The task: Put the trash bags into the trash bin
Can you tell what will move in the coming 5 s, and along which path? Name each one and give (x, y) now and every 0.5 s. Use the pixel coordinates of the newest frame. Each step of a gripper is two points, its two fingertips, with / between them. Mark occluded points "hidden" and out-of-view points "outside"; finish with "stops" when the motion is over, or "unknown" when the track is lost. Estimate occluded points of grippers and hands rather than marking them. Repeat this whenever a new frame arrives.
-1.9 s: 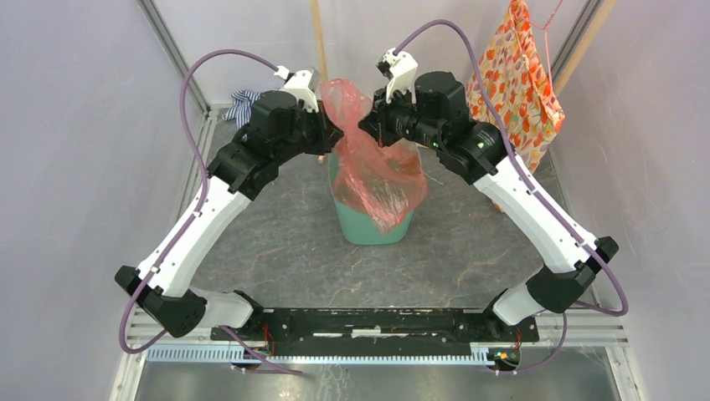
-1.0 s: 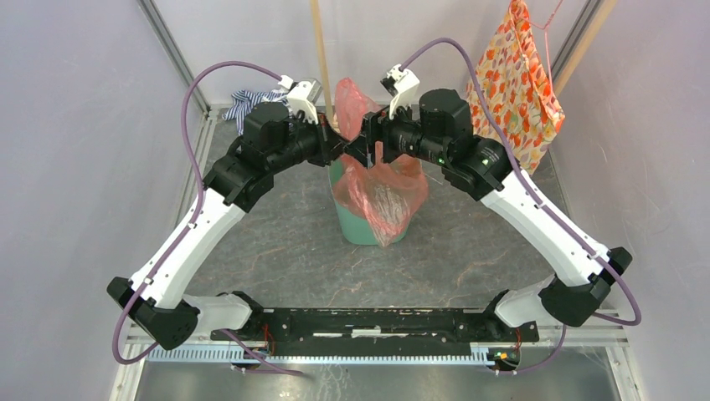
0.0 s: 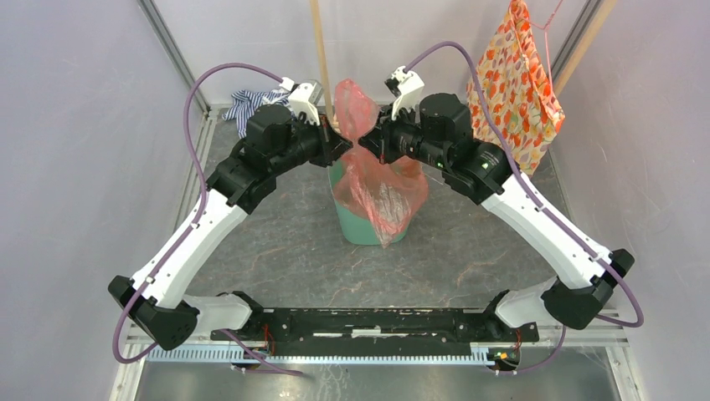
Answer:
translucent red trash bag: (377, 173) (373, 168) (377, 185) (377, 194) (377, 190) (377, 186) (378, 184) (377, 184) (370, 177) stops
robot's left gripper: (352, 144)/(352, 144) (334, 159)/(334, 159) (333, 184)/(333, 184) (309, 187)/(309, 187) (308, 175)/(308, 175) (314, 159)/(314, 159) (318, 152)/(318, 152) (319, 150)/(319, 150) (320, 143)/(320, 143) stops
robot's right gripper: (360, 138)/(360, 138) (404, 158)/(404, 158) (423, 191)/(423, 191) (449, 190)/(449, 190) (450, 190)/(450, 190) (429, 186)/(461, 174) (404, 172)/(433, 151) (405, 161)/(406, 161) (405, 123)/(405, 123) (416, 109)/(416, 109) (421, 120)/(421, 120)

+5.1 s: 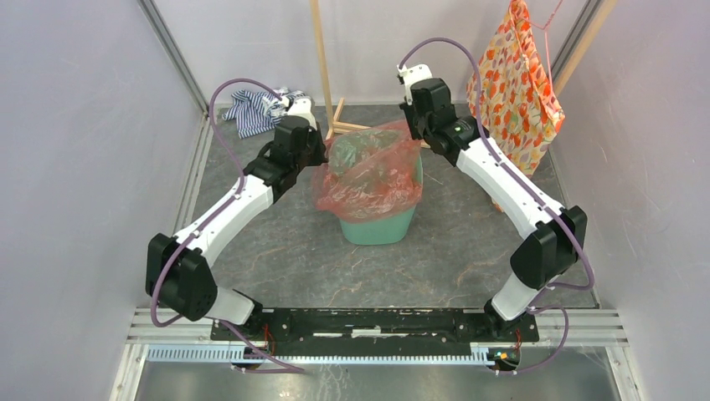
robot's left gripper: (324, 147)/(324, 147) (322, 163)/(322, 163) (323, 163)/(323, 163) stops
robot's right gripper: (420, 120)/(420, 120) (426, 125)/(434, 122) (399, 126)/(427, 113) (330, 140)/(354, 116) (339, 154)/(349, 141) (369, 161)/(375, 153) (362, 163)/(384, 135) (360, 179)/(371, 163) (392, 177)/(392, 177) (422, 205)/(422, 205) (426, 221)/(426, 221)

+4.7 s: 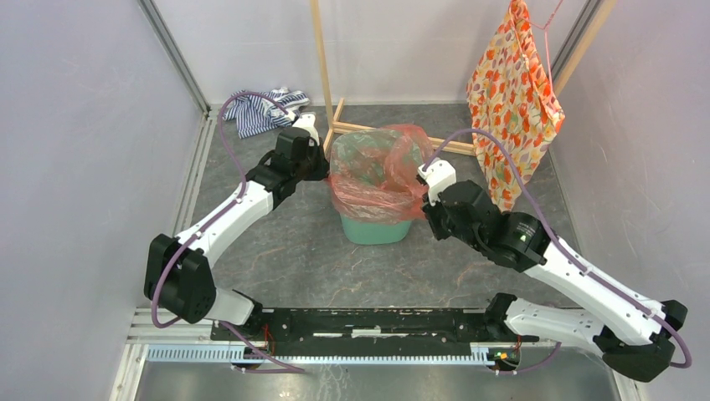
robot's right gripper: (427, 213)/(427, 213) (426, 227)/(426, 227) (430, 222)/(446, 217) (434, 204)/(460, 206) (426, 199)/(444, 203) (421, 207)/(431, 210) (414, 217)/(414, 217) (418, 220)/(418, 220) (427, 215)/(427, 215) (430, 220)/(430, 220) (441, 216)/(441, 216)

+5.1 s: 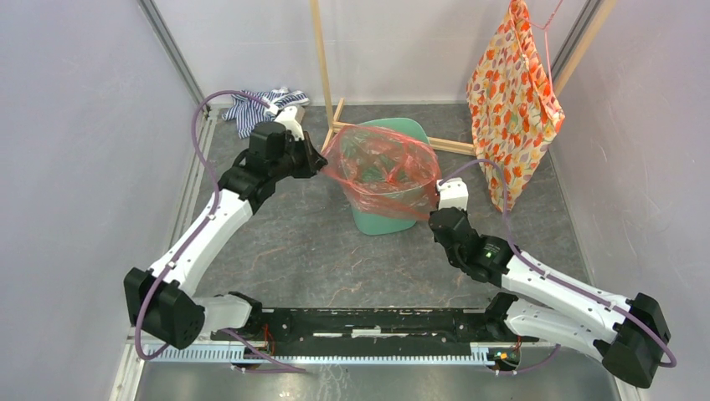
robot's left gripper: (326, 161)/(326, 161) (321, 165)/(321, 165) (323, 161)/(323, 161) (331, 139)/(331, 139) (338, 127)/(338, 127) (341, 128)/(341, 128) (344, 126)/(344, 126) (344, 125)/(344, 125) (344, 149)/(344, 149) (332, 156)/(332, 156) (327, 155)/(327, 155)
robot's right gripper: (442, 216)/(442, 216) (448, 218)/(448, 218) (435, 214)/(464, 208) (417, 160)/(450, 146) (398, 141)/(421, 126) (406, 139)/(419, 131) (425, 121)/(425, 121) (426, 120)/(426, 120) (423, 140)/(423, 140) (427, 160)/(432, 160) (437, 168)/(451, 168)

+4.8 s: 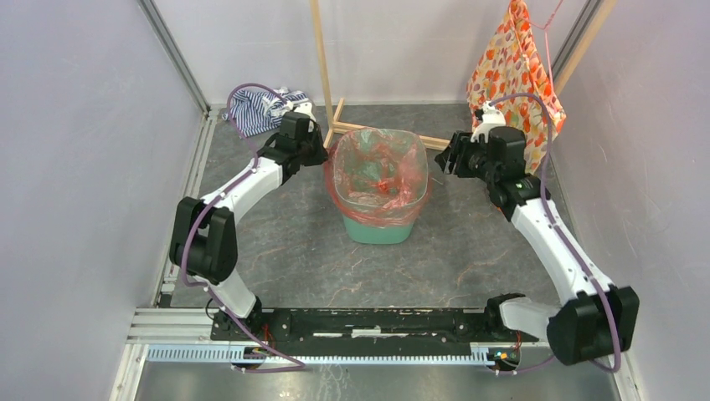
robot's left gripper: (327, 154)/(327, 154) (328, 159)/(328, 159) (327, 159)/(327, 159) (327, 159)/(327, 159) (327, 160)/(327, 160) (328, 171)/(328, 171) (330, 181)/(330, 181) (329, 188)/(329, 188) (328, 193)/(328, 193) (329, 196)/(329, 196) (318, 195)/(327, 191)
robot's right gripper: (436, 158)/(453, 158) (432, 194)/(446, 193) (425, 203)/(435, 201) (415, 212)/(424, 212) (408, 217)/(417, 216) (420, 223)/(420, 223) (419, 238)/(422, 238) (411, 243)/(422, 243) (420, 246)/(420, 246) (426, 248)/(426, 248) (423, 247)/(435, 247)

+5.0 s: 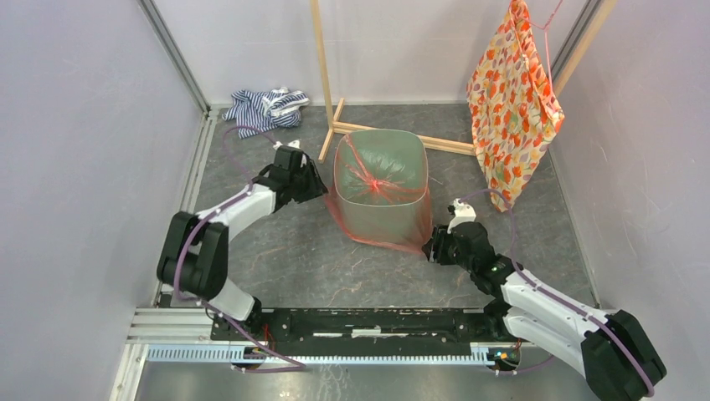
robot's left gripper: (317, 194)/(327, 191) (332, 220)/(342, 215) (341, 233)/(344, 232) (333, 222)/(333, 222) (319, 223)/(327, 221) (323, 180)/(328, 178) (339, 185)/(342, 184) (347, 220)/(349, 220) (349, 226)/(352, 225) (343, 219)/(346, 218) (344, 221)/(345, 221)
robot's right gripper: (423, 247)/(435, 247) (417, 252)/(430, 250) (416, 253)/(429, 251) (430, 249)/(438, 248) (430, 239)/(448, 237) (428, 181)/(449, 177) (386, 156)/(407, 146) (375, 184)/(396, 171) (376, 200)/(398, 185) (380, 203)/(402, 189) (382, 206)/(402, 192)

